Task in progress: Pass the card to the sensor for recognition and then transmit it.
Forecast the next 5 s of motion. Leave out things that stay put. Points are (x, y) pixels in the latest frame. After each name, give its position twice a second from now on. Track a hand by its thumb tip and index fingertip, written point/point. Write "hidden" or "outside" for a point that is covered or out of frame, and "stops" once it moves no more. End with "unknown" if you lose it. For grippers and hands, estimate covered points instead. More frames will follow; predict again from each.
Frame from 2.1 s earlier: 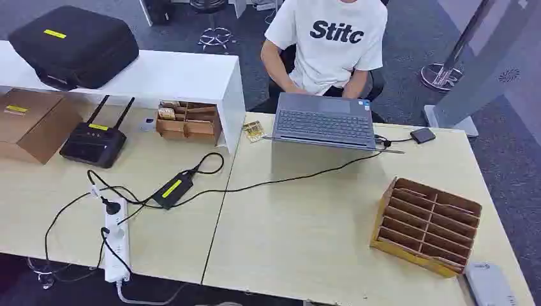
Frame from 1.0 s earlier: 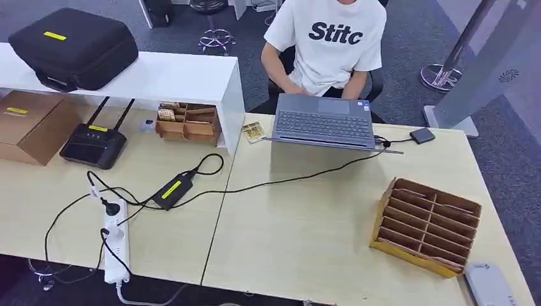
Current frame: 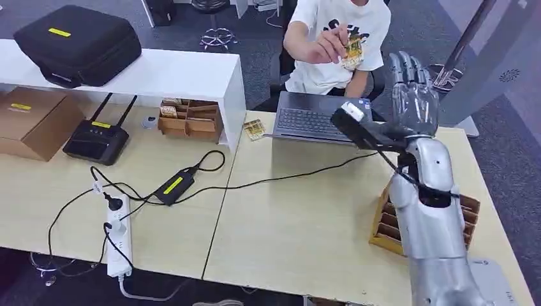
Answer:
yellow patterned card: (353, 52) (362, 68) (372, 85) (376, 91) (402, 132) (474, 179) (533, 223) (538, 274) (534, 294) (489, 277) (478, 271)
robot hand: (370, 123)/(394, 55) (372, 107)/(387, 66) (373, 90)/(380, 76) (377, 96)/(382, 85) (410, 134)/(418, 124) (467, 176)/(476, 167) outside outside outside (499, 282)/(507, 271) (487, 275)/(496, 265)
human hand on the left: (344, 49)/(346, 33) (352, 66)/(355, 54) (359, 83)/(365, 74) (342, 76)/(349, 68) (304, 86)/(300, 91) (297, 92)/(292, 96) outside outside outside outside outside

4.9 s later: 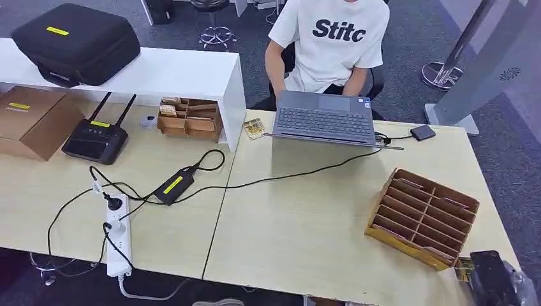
yellow patterned card: (477, 272) (485, 266) (493, 277) (501, 287) (504, 293) (521, 244) (518, 219) (438, 97) (395, 77) (381, 75) (367, 74)
robot hand: (484, 276)/(494, 266) (496, 271)/(506, 261) (503, 281)/(513, 273) (511, 292)/(521, 285) (512, 298)/(524, 291) (529, 250)/(538, 240) (526, 227)/(536, 216) (438, 104)/(445, 86) (396, 87)/(402, 68) (384, 84)/(387, 66) (368, 98)/(371, 59)
human hand on the left: outside outside outside outside outside outside outside (323, 84)/(331, 87) (359, 88)/(362, 101) (371, 75)/(371, 85) (362, 70)/(369, 84)

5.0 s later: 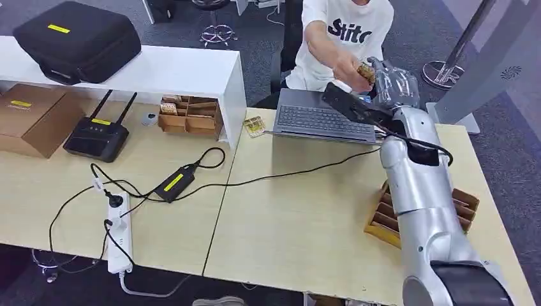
yellow patterned card: (367, 74) (300, 83) (260, 106) (256, 118) (251, 123) stops
robot hand: (368, 98)/(371, 59) (381, 152)/(402, 89) (429, 191)/(455, 137) (440, 201)/(467, 148) (446, 208)/(470, 155) (443, 213)/(462, 161) (437, 212)/(455, 162) (434, 210)/(453, 161) (433, 210)/(452, 161) (434, 208)/(454, 159) (436, 205)/(460, 156)
human hand on the left: (362, 70)/(369, 84) (298, 79)/(297, 88) (265, 101)/(258, 105) (266, 117)/(257, 121) (264, 122)/(254, 127) (269, 97)/(259, 101) (270, 93)/(262, 98) (267, 102)/(262, 107) stops

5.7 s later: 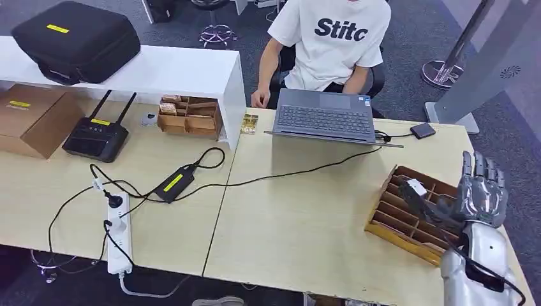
robot hand: (440, 200)/(467, 152) (446, 193)/(455, 173) (448, 194)/(451, 183) (456, 196)/(462, 173) (468, 190)/(479, 150) (462, 178)/(479, 134) (432, 164)/(460, 109) (425, 165)/(455, 109) (424, 169)/(455, 114) (424, 172)/(457, 118) (425, 175)/(459, 122)
human hand on the left: (266, 102)/(260, 107) (266, 102)/(260, 107) (266, 102)/(260, 107) (266, 102)/(260, 107) (291, 89)/(289, 91) (353, 90)/(359, 91) (417, 145)/(425, 151) (435, 162)/(443, 170) (440, 167)/(446, 176) stops

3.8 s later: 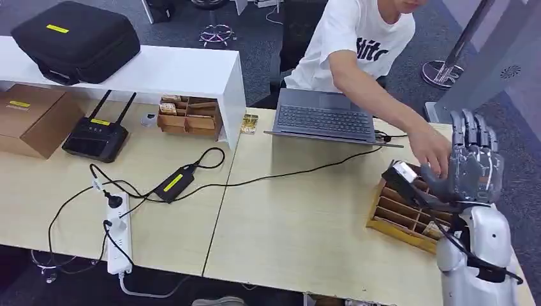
robot hand: (423, 167)/(454, 112) (424, 171)/(456, 116) (425, 174)/(458, 120) (425, 178)/(460, 124) (427, 205)/(482, 154) (427, 214)/(467, 164) (415, 205)/(434, 154) (403, 190)/(416, 139) (411, 191)/(423, 140) (414, 197)/(427, 146) (427, 198)/(443, 148)
human hand on the left: (440, 167)/(445, 176) (440, 168)/(446, 176) (440, 169)/(446, 176) (440, 171)/(446, 177) (422, 174)/(419, 180) (424, 183)/(416, 191) (383, 126)/(377, 135) (309, 57)/(308, 66) (305, 64)/(305, 73) (298, 99)/(290, 103) (294, 98)/(285, 103)

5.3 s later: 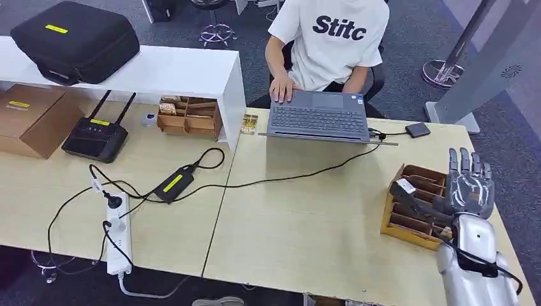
robot hand: (435, 199)/(452, 150) (443, 201)/(461, 150) (442, 199)/(459, 149) (436, 199)/(453, 148) (429, 198)/(446, 147) (423, 197)/(440, 146) (421, 197)/(437, 146) (415, 194)/(430, 143) (413, 191)/(428, 141) (414, 192)/(431, 142) (418, 189)/(433, 144)
human hand on the left: (291, 97)/(281, 102) (288, 98)/(280, 102) (327, 66)/(333, 68) (354, 95)/(361, 99) (382, 123)/(390, 130) (409, 152)/(418, 161) (401, 134)/(409, 140) (395, 124)/(404, 129) (393, 129)/(405, 136) (391, 140)/(409, 149) (390, 147)/(407, 158)

